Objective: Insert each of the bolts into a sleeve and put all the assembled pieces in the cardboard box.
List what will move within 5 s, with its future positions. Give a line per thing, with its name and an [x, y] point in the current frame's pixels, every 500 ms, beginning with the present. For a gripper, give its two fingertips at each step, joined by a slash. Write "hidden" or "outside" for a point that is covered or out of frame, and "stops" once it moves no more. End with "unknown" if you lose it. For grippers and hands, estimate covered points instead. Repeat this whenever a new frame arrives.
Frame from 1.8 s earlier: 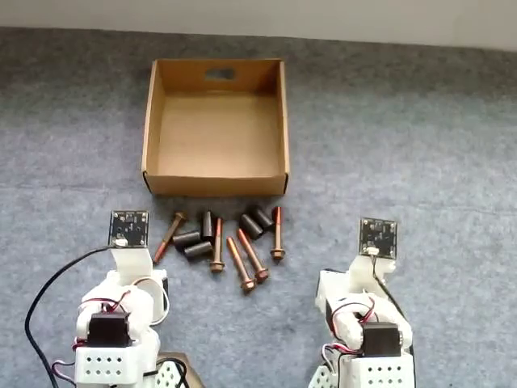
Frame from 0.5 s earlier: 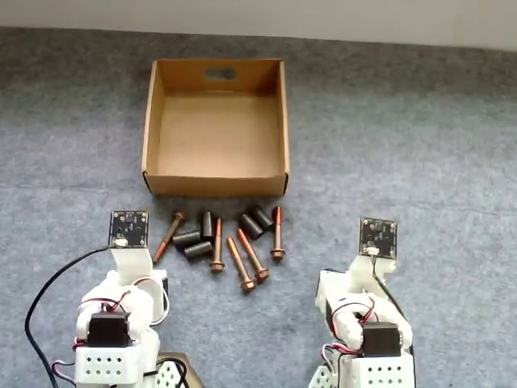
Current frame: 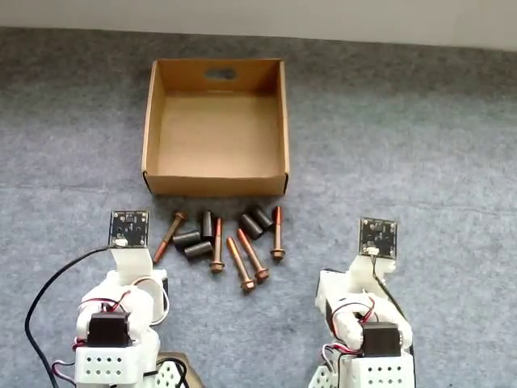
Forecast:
black sleeve: [262, 217] [262, 217] [262, 217] [262, 217] [262, 217] hidden hidden hidden hidden hidden [278, 213]
copper bolt: [278, 234] [278, 234] [278, 234] [278, 234] [278, 234] hidden hidden hidden hidden hidden [292, 234]
right gripper: [333, 275]/[339, 275] [333, 275]/[339, 275] [333, 275]/[339, 275] [318, 247]/[323, 246] [303, 218]/[308, 217] [283, 220]/[292, 214] [262, 228]/[275, 219] [242, 237]/[259, 223] [247, 235]/[263, 223] [253, 230]/[269, 220] [322, 227]/[340, 222]

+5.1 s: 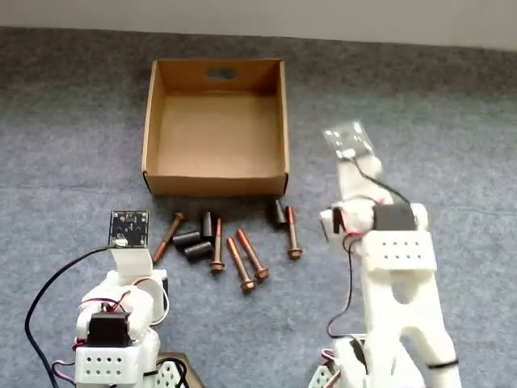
black sleeve: hidden hidden hidden hidden hidden hidden [332, 242] [326, 247] stops
left gripper: [144, 273]/[150, 273] [144, 273]/[150, 273] [144, 273]/[150, 273] [144, 273]/[150, 273] [144, 273]/[150, 273] [144, 273]/[150, 273] [145, 273]/[151, 273] [136, 261]/[142, 262] [138, 240]/[151, 245] [152, 221]/[176, 232] [156, 218]/[181, 230]
right gripper: [339, 226]/[357, 222] [341, 272]/[358, 268] [342, 273]/[359, 270] [343, 275]/[360, 271] [344, 277]/[361, 272] [345, 279]/[362, 274] [330, 254]/[348, 250] [317, 246]/[335, 242] stops

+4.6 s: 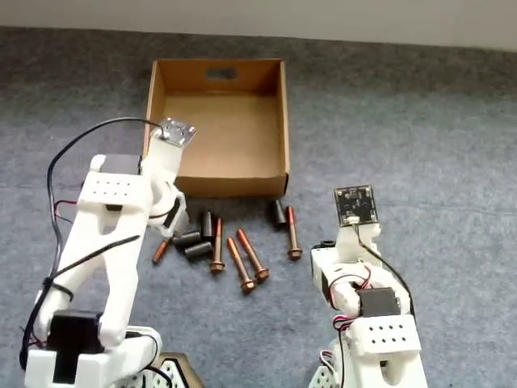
black sleeve: [327, 249] [327, 249] [327, 249] [327, 249] [327, 249] [327, 249] [327, 249] [325, 244] [314, 221] [303, 198] [295, 176]
copper bolt: [168, 237] [167, 237] [167, 237] [166, 237] [165, 238] [163, 241] [153, 253] [153, 247] [152, 212] [151, 178] [158, 146]
left gripper: [155, 217]/[181, 229] [156, 219]/[181, 230] [158, 221]/[182, 232] [159, 222]/[181, 232] [162, 221]/[178, 229] [161, 223]/[174, 231] [151, 237]/[167, 246] [153, 230]/[166, 237] [148, 194]/[163, 198] [143, 158]/[160, 159] [147, 125]/[165, 122]
right gripper: [318, 247]/[336, 245] [318, 247]/[336, 245] [318, 247]/[336, 245] [318, 247]/[336, 245] [318, 247]/[336, 245] [318, 247]/[336, 245] [318, 247]/[336, 245] [316, 242]/[334, 240] [304, 218]/[324, 215] [292, 194]/[313, 190] [283, 171]/[305, 167]

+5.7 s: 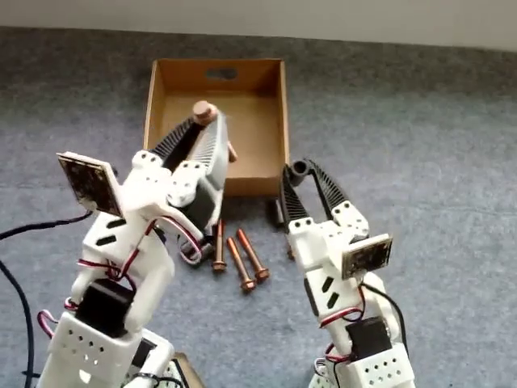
black sleeve: [297, 172] [297, 174] [297, 175] [297, 175] hidden hidden hidden hidden hidden hidden [285, 182]
copper bolt: [216, 131] [269, 141] [282, 142] [286, 144] [296, 147] [302, 150] [303, 149] [298, 156] [287, 169] [281, 178] [282, 185]
left gripper: [196, 119]/[217, 112] [253, 124]/[276, 124] [272, 121]/[293, 122] [276, 124]/[297, 125] [289, 127]/[309, 130] [299, 131]/[319, 135] [301, 129]/[321, 133] [295, 136]/[316, 142] [285, 149]/[304, 156] [279, 157]/[298, 165] [279, 164]/[299, 173]
right gripper: [287, 167]/[309, 162] [287, 169]/[309, 162] [288, 170]/[309, 163] [288, 170]/[309, 163] [288, 170]/[310, 164] [288, 170]/[310, 164] [288, 170]/[310, 164] [285, 174]/[306, 168] [279, 176]/[300, 170] stops

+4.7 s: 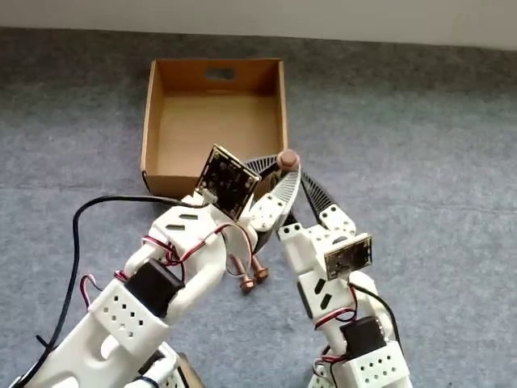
black sleeve: hidden [285, 182] [283, 177] [272, 143] [261, 110] hidden hidden hidden [250, 148] stops
copper bolt: [281, 179] [282, 188] [279, 187] [270, 157] [261, 126] [247, 131] [256, 146] [253, 153] [252, 155] stops
left gripper: [278, 158]/[298, 167] [278, 167]/[299, 178] [260, 179]/[283, 194] [198, 206]/[214, 213] [136, 233]/[145, 233] [137, 234]/[146, 234] [145, 230]/[153, 231] stops
right gripper: [276, 176]/[298, 169] [278, 176]/[300, 170] [275, 170]/[297, 163] [263, 138]/[284, 132] [250, 106]/[271, 102] [238, 120]/[256, 116] [247, 141]/[265, 137] [243, 146]/[263, 141] [241, 126]/[262, 122] [299, 102]/[319, 100] [291, 121]/[310, 118]

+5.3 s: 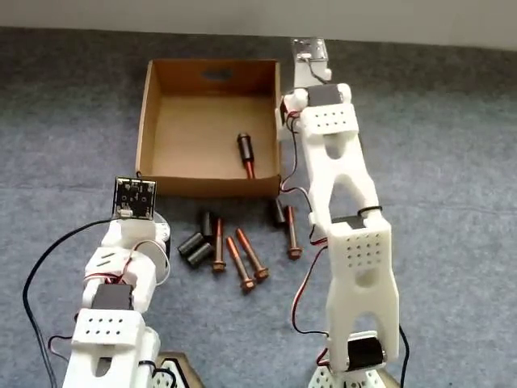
black sleeve: [278, 213] [278, 213] [278, 213] hidden hidden hidden hidden hidden hidden hidden [347, 226]
copper bolt: [292, 234] [292, 234] [292, 234] [292, 234] [292, 234] [284, 236] stops
right gripper: [286, 132]/[305, 129] [284, 147]/[303, 143] [281, 162]/[301, 158] [276, 190]/[296, 185] [270, 214]/[289, 206] [265, 220]/[281, 211] [276, 220]/[292, 211] [306, 236]/[322, 229] [340, 265]/[357, 261] [343, 256]/[360, 252] [339, 222]/[357, 220]

